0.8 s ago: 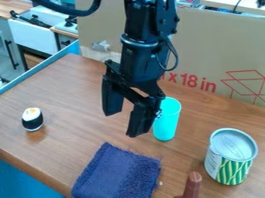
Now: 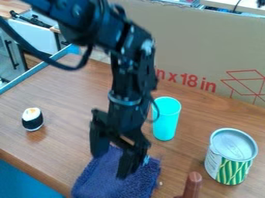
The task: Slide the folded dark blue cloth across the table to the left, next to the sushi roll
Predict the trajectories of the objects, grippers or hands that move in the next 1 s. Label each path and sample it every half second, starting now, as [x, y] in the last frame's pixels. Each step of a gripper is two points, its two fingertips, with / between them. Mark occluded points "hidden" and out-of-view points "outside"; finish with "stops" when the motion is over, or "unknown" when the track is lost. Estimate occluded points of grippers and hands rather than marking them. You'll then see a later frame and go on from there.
folded dark blue cloth: [117, 176] [117, 176] [100, 159]
black robot gripper: [99, 155]/[123, 177] [105, 172]/[127, 192] [90, 152]/[109, 173]

